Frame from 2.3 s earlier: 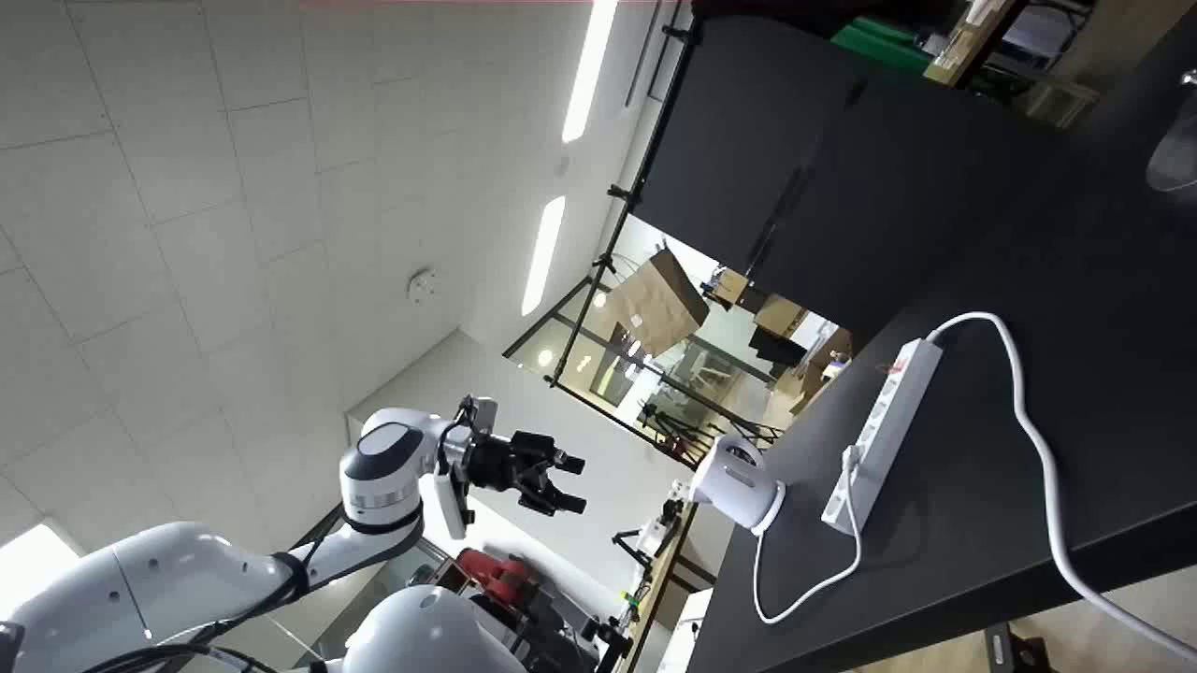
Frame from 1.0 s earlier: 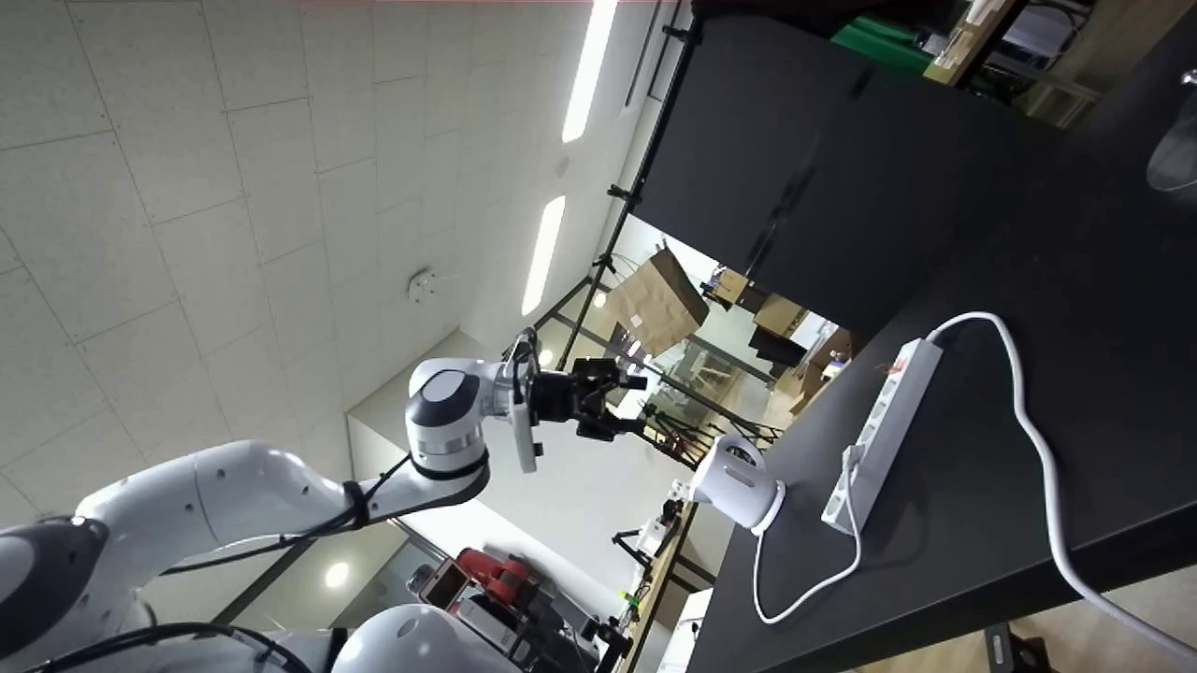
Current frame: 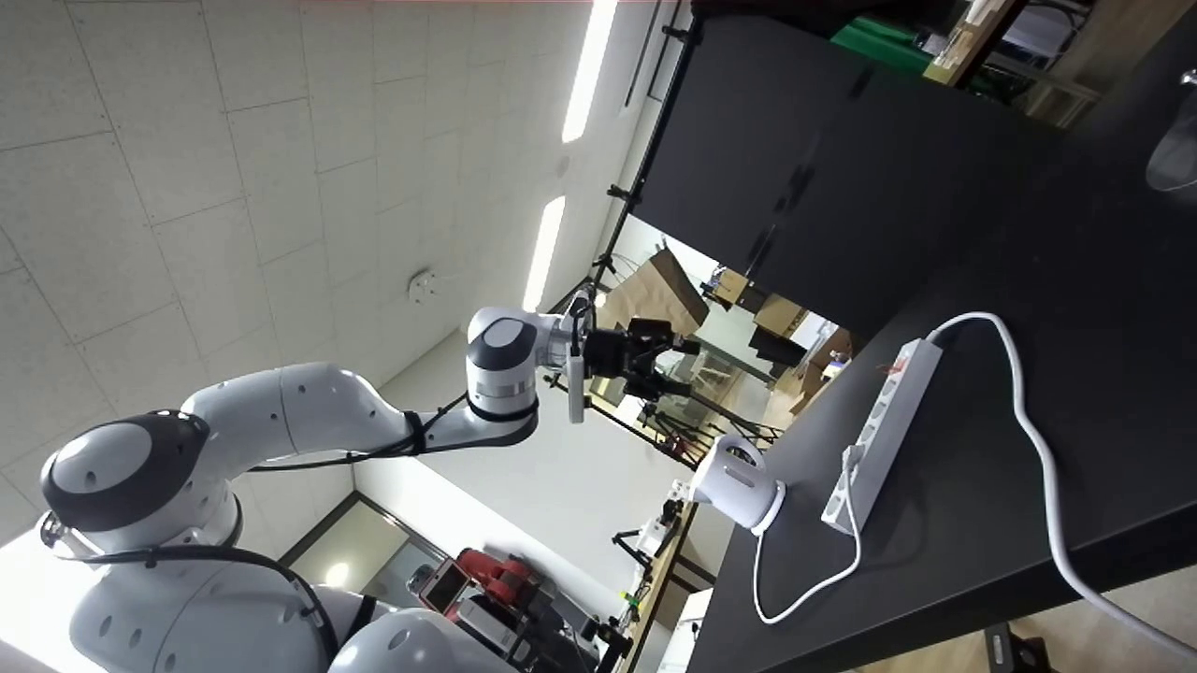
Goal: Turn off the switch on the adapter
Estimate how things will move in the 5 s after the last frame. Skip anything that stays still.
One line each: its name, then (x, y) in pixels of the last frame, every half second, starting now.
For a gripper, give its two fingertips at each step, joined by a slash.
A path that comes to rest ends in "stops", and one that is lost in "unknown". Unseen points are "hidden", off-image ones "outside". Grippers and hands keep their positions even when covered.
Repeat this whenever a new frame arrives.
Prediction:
gripper: (698, 349)/(690, 389) (712, 312)/(703, 350) (756, 284)/(750, 301) (812, 271)/(812, 271) (854, 270)/(854, 270) (853, 284)/(853, 284) (859, 287)/(859, 287) (876, 312)/(876, 312) (894, 338)/(894, 338) (898, 349)/(898, 349) (899, 356)/(899, 356)

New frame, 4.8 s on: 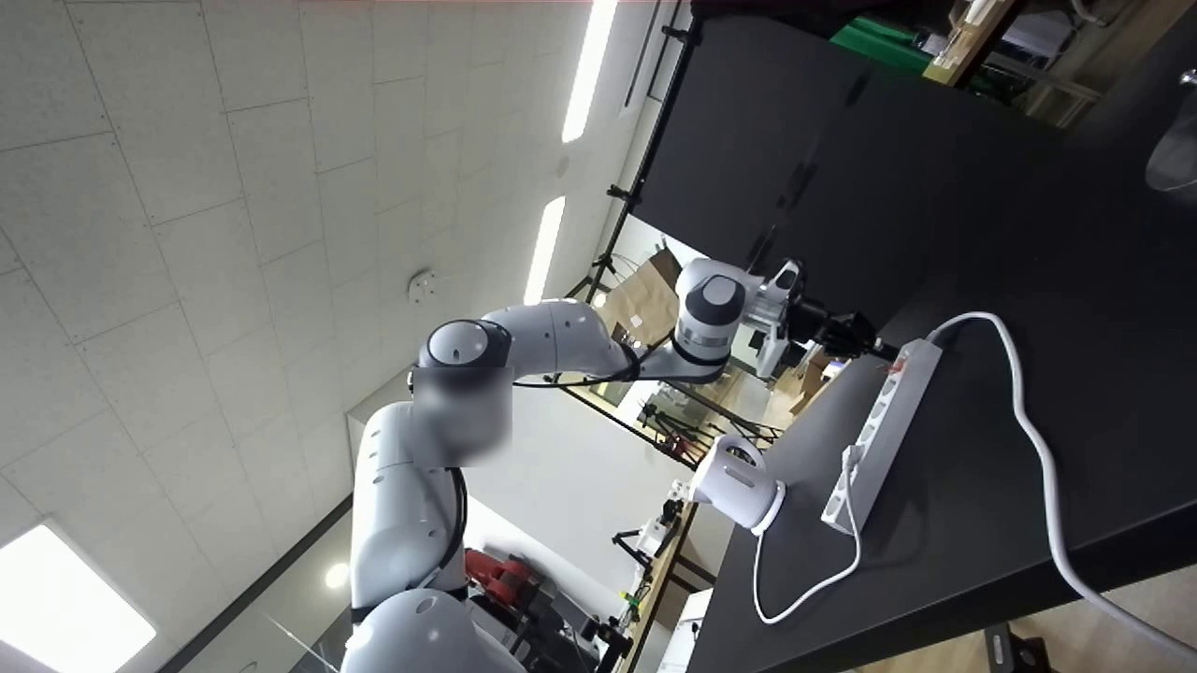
gripper: (897, 354)/(897, 354) (902, 359)/(902, 359) (905, 360)/(904, 360) (904, 358)/(904, 358) (906, 360)/(906, 360) (907, 360)/(906, 360) (908, 360)/(908, 360) (909, 360)/(909, 360) (909, 360)/(909, 360) (899, 351)/(898, 351) (834, 293)/(831, 298)

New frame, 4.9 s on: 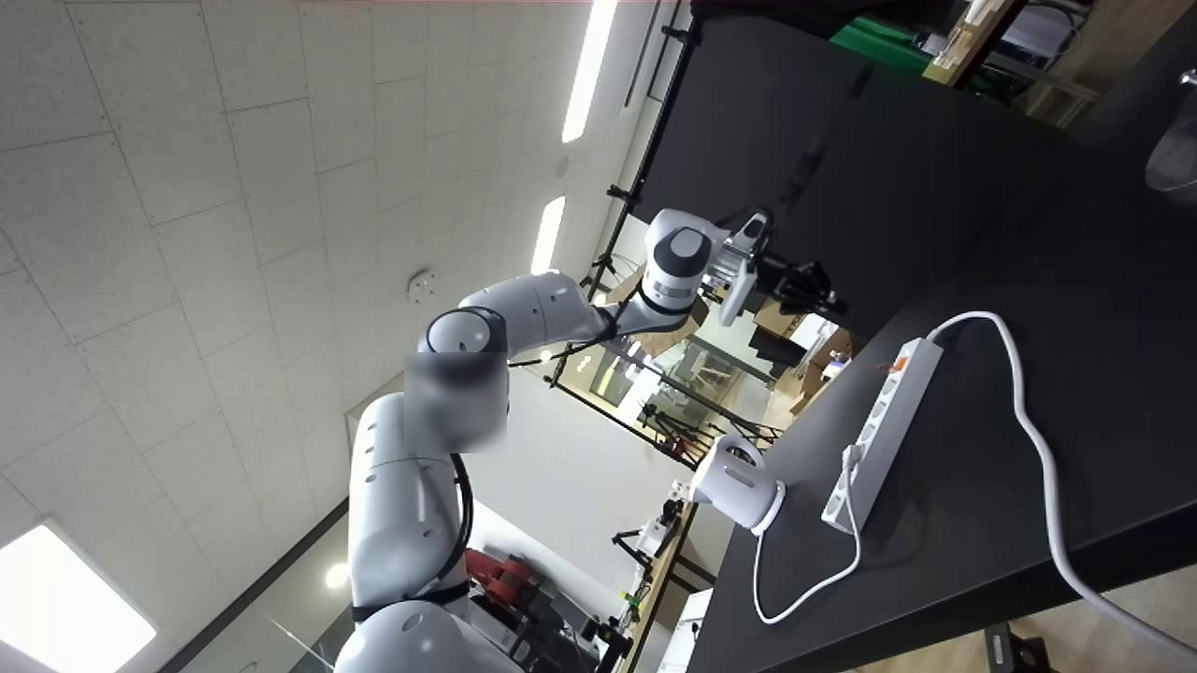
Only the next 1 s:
gripper: (848, 309)/(848, 309) (821, 269)/(810, 290) (821, 262)/(802, 305)

